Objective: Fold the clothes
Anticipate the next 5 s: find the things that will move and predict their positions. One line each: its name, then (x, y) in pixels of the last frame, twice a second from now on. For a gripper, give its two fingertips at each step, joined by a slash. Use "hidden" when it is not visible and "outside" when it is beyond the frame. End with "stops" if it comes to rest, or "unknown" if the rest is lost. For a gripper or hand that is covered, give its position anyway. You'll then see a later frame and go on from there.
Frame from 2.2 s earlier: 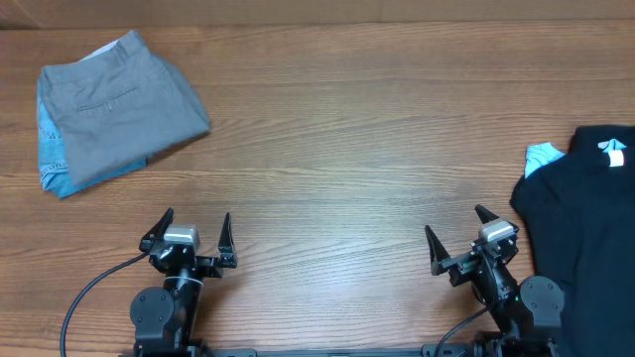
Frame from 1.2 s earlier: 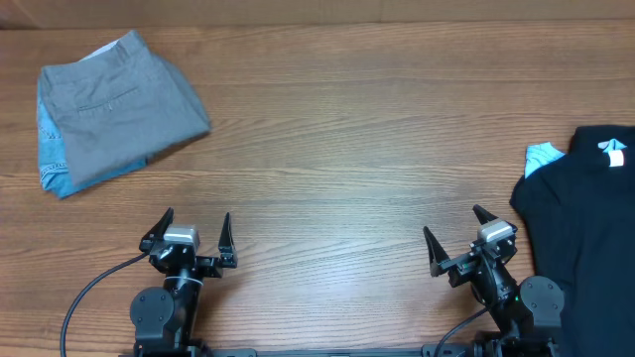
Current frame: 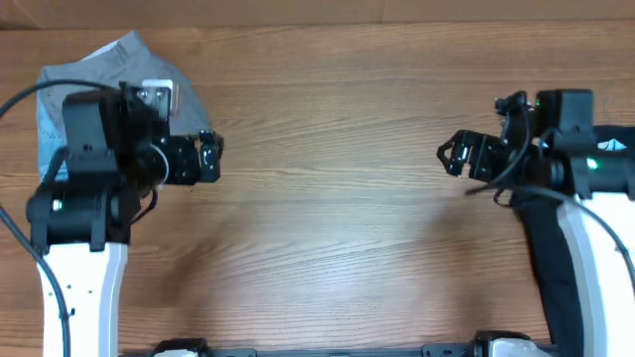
robot's left gripper: (160, 142)/(217, 141) (181, 146)/(233, 145) stops
robot's right gripper: (439, 156)/(484, 166) (552, 133)/(574, 165) (552, 157)/(566, 178) (557, 175)/(557, 176) (573, 165)/(573, 165) (525, 186)/(549, 210) (527, 198)/(556, 219) (526, 218)/(543, 232) (537, 219)/(539, 220) (545, 201)/(553, 206) (551, 200)/(552, 201)

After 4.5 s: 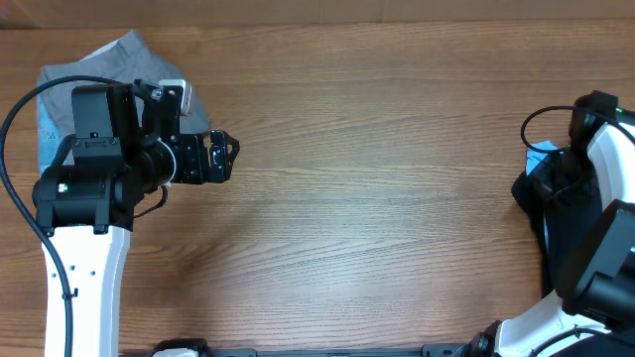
black t-shirt: (595, 240) (598, 236) (597, 203) (508, 201) (420, 199) (402, 198) (402, 198) (358, 184) (296, 165) (296, 165) (301, 161)
robot's left gripper: (181, 144)/(233, 144) (181, 144)/(233, 144) (171, 140)/(225, 139) (85, 111)/(161, 105) (187, 108)/(245, 116) (286, 103)/(325, 112) (296, 118)/(317, 126) (252, 114)/(252, 114) (177, 93)/(190, 90) (157, 42)/(181, 38) (165, 13)/(217, 20)
robot's right gripper: (545, 201)/(553, 206) (551, 200)/(552, 201) (565, 106)/(565, 106) (294, 154)/(317, 149) (422, 90)/(457, 97) (447, 114)/(486, 122) (448, 119)/(488, 128) (451, 123)/(491, 132) (469, 120)/(510, 139) (481, 150)/(510, 166) (458, 181)/(480, 192)

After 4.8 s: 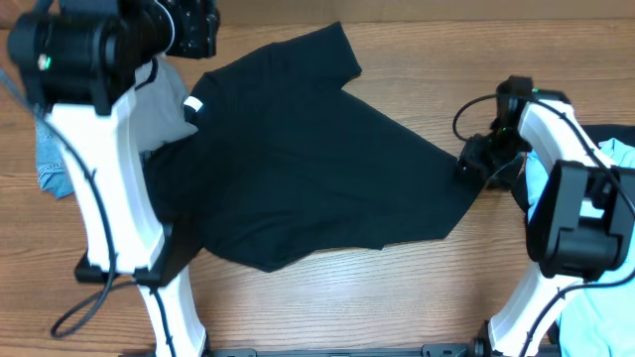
black t-shirt: (296, 165) (310, 156) (324, 148) (335, 142) (336, 142) (339, 144) (343, 147) (352, 153) (357, 157) stops
robot's left gripper: (170, 16)/(213, 19) (155, 24)/(209, 32) (161, 50)/(211, 56) (125, 55)/(188, 61) (121, 56)/(188, 62) (123, 56)/(190, 63) (124, 56)/(191, 63) (123, 56)/(192, 63) (120, 56)/(194, 64) (89, 146)/(171, 146) (169, 202)/(222, 201)
robot's right gripper: (460, 175)/(487, 188) (474, 168)/(474, 168) (505, 93)/(532, 113) (474, 152)/(497, 170) (454, 190)/(463, 198) (451, 182)/(457, 187) (468, 206)/(468, 206) (501, 228)/(506, 230) (475, 201)/(515, 223) (455, 188)/(493, 213) (453, 245)/(473, 266)

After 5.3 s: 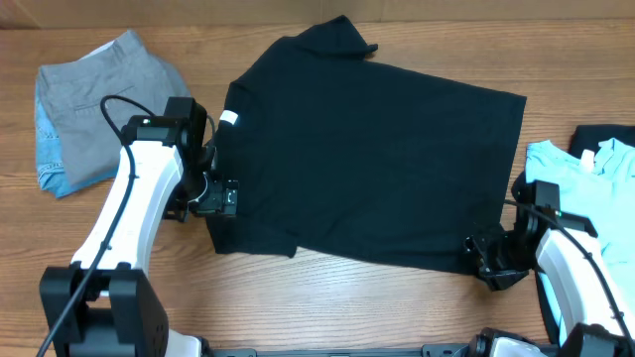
black t-shirt: (357, 157) (359, 157) (359, 158) (359, 159) (360, 156) (360, 155) (360, 155) (361, 151) (364, 145) (366, 139) (366, 134)
robot's left gripper: (179, 218)/(229, 214) (185, 215)/(234, 211) (185, 215)/(234, 211) (185, 215)/(234, 211) (188, 214)/(236, 211) (197, 207)/(243, 204) (223, 213)/(251, 216) (238, 227)/(238, 227) (229, 195)/(229, 195) (229, 137)/(230, 138) (230, 102)/(231, 102)
robot's right gripper: (463, 253)/(477, 276) (470, 266)/(479, 283) (469, 298)/(470, 299) (464, 285)/(471, 299) (479, 270)/(479, 271) (480, 268)/(480, 268) (480, 265)/(480, 265) (480, 265)/(480, 265) (477, 271)/(477, 271) (472, 240)/(472, 241) (477, 199)/(477, 199)

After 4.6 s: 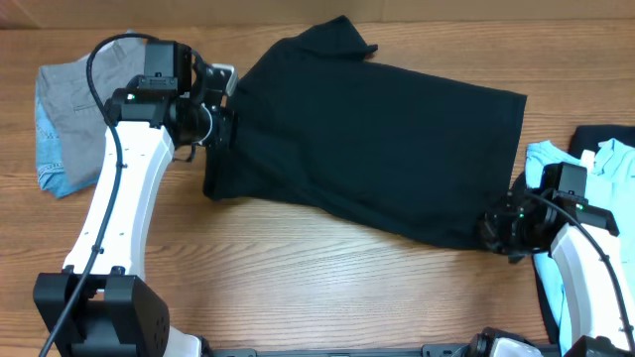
robot's left gripper: (230, 128)/(230, 128) (235, 105)/(236, 105) (247, 109)/(250, 109) (202, 129)/(239, 131) (192, 186)/(228, 181) (210, 167)/(210, 167) (212, 171)/(233, 173) (216, 161)/(237, 168) (226, 160)/(226, 161) (196, 160)/(235, 165) (205, 180)/(219, 182)
robot's right gripper: (474, 228)/(474, 229) (478, 190)/(478, 190) (486, 183)/(486, 183) (485, 209)/(499, 237) (484, 228)/(485, 229) (479, 243)/(479, 244) (482, 246)/(482, 246) (483, 247)/(483, 247) (484, 249)/(485, 250) (485, 257)/(485, 257) (485, 256)/(485, 256)

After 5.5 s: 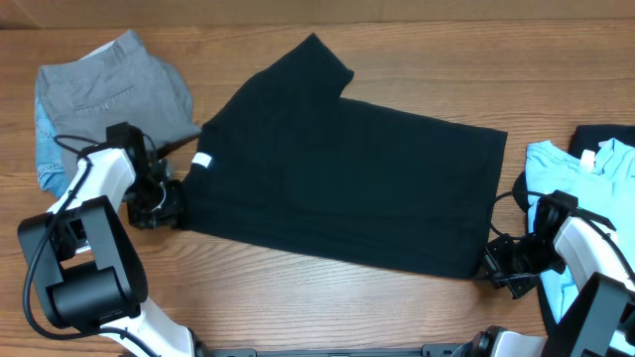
black t-shirt: (337, 176) (330, 179) (329, 179) (329, 179) (331, 179) (340, 175) (341, 173) (349, 174) stops
robot's left gripper: (175, 223)/(175, 222) (159, 209)/(179, 202) (173, 157)/(191, 151) (176, 141)/(203, 138) (172, 138)/(202, 135) (187, 135)/(224, 138) (249, 160)/(278, 171) (273, 169)/(291, 179) (266, 170)/(266, 170) (252, 150)/(278, 163) (220, 154)/(248, 161)
robot's right gripper: (476, 280)/(477, 281) (475, 221)/(491, 239) (457, 222)/(469, 234) (456, 229)/(460, 233) (472, 229)/(472, 229) (480, 218)/(480, 218) (473, 209)/(473, 209) (472, 207)/(472, 207) (479, 215)/(479, 215) (478, 208)/(497, 231) (471, 252)/(478, 262)

